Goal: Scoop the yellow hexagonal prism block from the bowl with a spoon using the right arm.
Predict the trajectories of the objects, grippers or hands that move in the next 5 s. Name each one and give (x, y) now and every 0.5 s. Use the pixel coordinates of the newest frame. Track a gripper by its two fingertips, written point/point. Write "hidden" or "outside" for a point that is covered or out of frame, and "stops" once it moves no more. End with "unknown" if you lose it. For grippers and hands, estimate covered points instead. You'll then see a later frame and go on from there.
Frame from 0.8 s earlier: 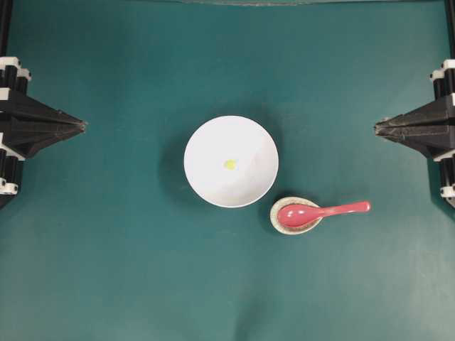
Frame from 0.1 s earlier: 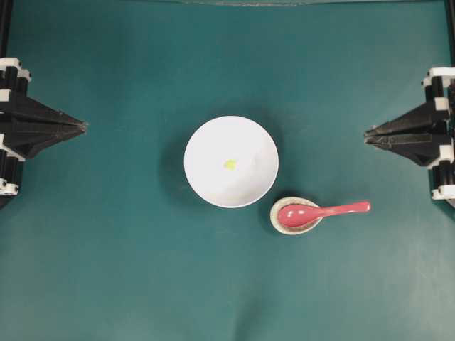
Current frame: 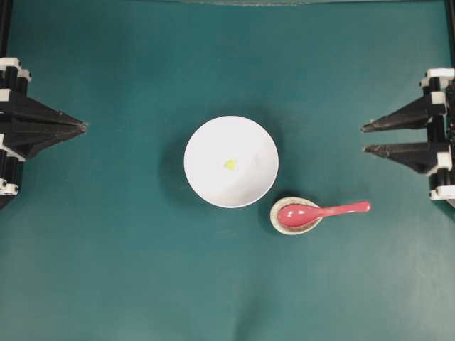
red ceramic spoon: (320, 212) (320, 212) (320, 212) (320, 212) (320, 212) (319, 214) (315, 211) (302, 188) (281, 157) (268, 155) (263, 160)
robot's right gripper: (371, 164)/(367, 116) (347, 189)/(342, 142) (344, 211)/(337, 168) (342, 227)/(333, 187) (340, 232)/(332, 193) (339, 229)/(332, 196) (335, 225)/(330, 201) (319, 198)/(316, 171) (291, 164)/(292, 138) (278, 166)/(279, 142) (273, 170)/(275, 146)

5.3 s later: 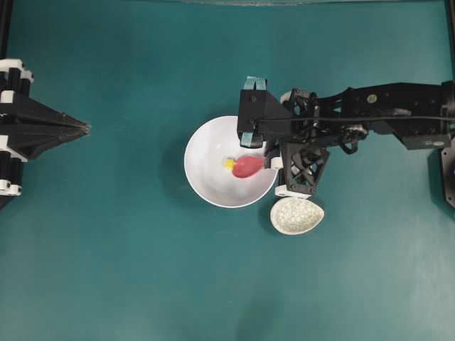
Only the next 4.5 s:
red ceramic spoon: (261, 163) (248, 159) (234, 155) (225, 152) (223, 151) (232, 144) (247, 136) (260, 130) (264, 131) (264, 131)
yellow hexagonal prism block: (230, 163) (216, 159) (202, 156) (195, 153) (193, 152) (201, 146) (215, 137) (228, 131) (235, 133) (235, 133)
robot's right gripper: (268, 171)/(270, 147) (253, 167)/(255, 144) (240, 163)/(242, 140) (234, 161)/(237, 137) (231, 159)/(234, 135) (228, 157)/(230, 132) (238, 155)/(239, 127) (285, 142)/(286, 111) (284, 145)/(284, 115) (284, 145)/(284, 115)

